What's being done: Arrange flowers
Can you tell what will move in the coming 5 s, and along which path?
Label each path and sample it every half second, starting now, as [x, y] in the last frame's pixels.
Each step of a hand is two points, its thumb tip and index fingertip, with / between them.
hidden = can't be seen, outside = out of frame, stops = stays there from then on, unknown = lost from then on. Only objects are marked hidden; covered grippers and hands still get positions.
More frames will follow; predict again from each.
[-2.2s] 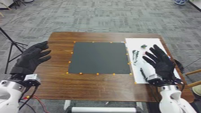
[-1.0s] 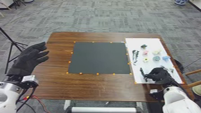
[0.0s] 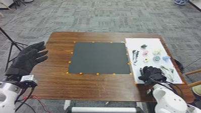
single dark green stem: [143, 74] hidden hidden hidden [84, 68] [84, 68] [83, 67] [81, 65] stops
left robot hand: [37, 50]/[44, 42] [38, 45]/[45, 37] [40, 40]/[47, 32] [46, 37]/[54, 29] [55, 34]/[63, 26] [58, 33]/[67, 25] [55, 33]/[64, 25] [50, 35]/[59, 27] [46, 37]/[55, 29] stops
right robot hand: [139, 78]/[144, 74] [128, 66]/[132, 64] [118, 55]/[121, 53] [103, 57]/[106, 55] [86, 63]/[90, 60] [79, 65]/[83, 63] [78, 66]/[82, 62] [81, 61]/[85, 57] [83, 60]/[82, 57] [76, 71]/[72, 68] [75, 73]/[71, 71]

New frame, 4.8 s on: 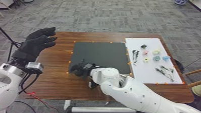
left robot hand: [47, 37]/[55, 29] [46, 37]/[55, 29] [46, 37]/[55, 30] [47, 37]/[55, 29] [47, 37]/[56, 29] [46, 38]/[54, 30] [45, 38]/[53, 30] [44, 39]/[52, 31] [43, 40]/[50, 31] [41, 40]/[49, 32] [40, 42]/[48, 33]
right robot hand: [75, 73]/[70, 71] [76, 74]/[72, 72] [77, 75]/[73, 72] [74, 75]/[70, 73] [72, 72]/[73, 67] [76, 72]/[75, 69] [77, 73]/[76, 69] [82, 67]/[83, 65] [89, 57]/[92, 56] [118, 54]/[124, 53] [166, 61]/[176, 60]

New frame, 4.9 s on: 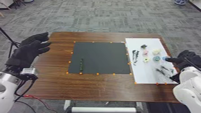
branched green sprig: [166, 73] [166, 73] [158, 67] [137, 59] [116, 62] [98, 65] [96, 65] stops
cream white daisy: [146, 60] [146, 60] [144, 59] [141, 57] [140, 57] [140, 57] [140, 57] [140, 57] [140, 57] hidden [140, 57]
left robot hand: [40, 41]/[48, 33] [39, 42]/[47, 34] [38, 42]/[46, 34] [38, 40]/[45, 32] [39, 37]/[47, 29] [41, 32]/[49, 25] [47, 28]/[55, 20] [47, 27]/[56, 19] [45, 29]/[54, 21] [43, 35]/[51, 27] [44, 37]/[53, 30]
right robot hand: [166, 59]/[177, 58] [166, 71]/[172, 70] [157, 72]/[161, 71] [136, 64]/[140, 62] [114, 65]/[117, 64] [96, 67]/[99, 65] [95, 67]/[98, 65] [94, 67]/[97, 65] [94, 65]/[101, 62] [120, 52]/[130, 48] [133, 56]/[143, 53]

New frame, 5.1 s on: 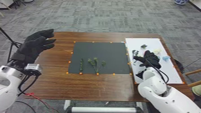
forked dark green stems: [135, 57] [135, 57] [134, 57] [130, 56] [124, 61] [119, 62] [115, 65] [113, 65] stops
left robot hand: [45, 38]/[53, 30] [45, 39]/[53, 31] [44, 39]/[53, 31] [44, 38]/[52, 31] [41, 37]/[49, 30] [29, 39]/[37, 31] [33, 42]/[41, 34] [34, 42]/[42, 34] stops
right robot hand: [133, 57]/[144, 56] [130, 62]/[139, 59] [128, 60]/[135, 57] [127, 59]/[130, 56] [122, 65]/[125, 62] [116, 66]/[119, 63] [112, 68]/[115, 65] [111, 68]/[114, 65] [108, 68]/[113, 64] [112, 65]/[119, 61] [120, 60]/[128, 57]

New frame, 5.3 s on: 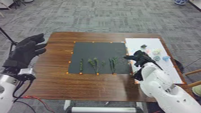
cream white daisy: hidden [140, 57] [140, 57] [140, 57] hidden hidden hidden hidden hidden [66, 61] [68, 62]
left robot hand: [35, 42]/[43, 35] [36, 43]/[44, 35] [36, 43]/[44, 35] [35, 43]/[43, 35] [35, 43]/[43, 35] [34, 43]/[42, 35] [33, 42]/[41, 35] [35, 38]/[43, 30] [42, 27]/[50, 20] [48, 21]/[56, 14] [52, 22]/[61, 16]
right robot hand: [124, 57]/[134, 55] [140, 56]/[147, 49] [136, 59]/[141, 52] [135, 60]/[138, 54] [134, 60]/[137, 53] [134, 58]/[137, 52] [134, 56]/[136, 51] [120, 56]/[121, 51] [86, 59]/[84, 54] [66, 61]/[62, 56] [68, 62]/[63, 57]

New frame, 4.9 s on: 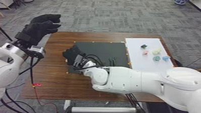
cream white daisy: [68, 61] [70, 65] [73, 65] hidden hidden [76, 62] stops
left robot hand: [52, 22]/[61, 15] [53, 23]/[61, 16] [51, 23]/[60, 17] [50, 24]/[59, 17] [46, 25]/[55, 19] [41, 31]/[50, 24] [40, 39]/[49, 33] [40, 40]/[48, 33] [39, 40]/[47, 33] [38, 39]/[46, 33] [37, 39]/[46, 32]
right robot hand: [68, 61]/[63, 56] [70, 65]/[66, 60] [73, 65]/[69, 59] [73, 65]/[70, 57] [73, 59]/[71, 47] [99, 50]/[102, 34] [144, 49]/[151, 34] [155, 54]/[160, 45] [154, 56]/[158, 50] [153, 59]/[155, 55] [141, 57]/[142, 53]

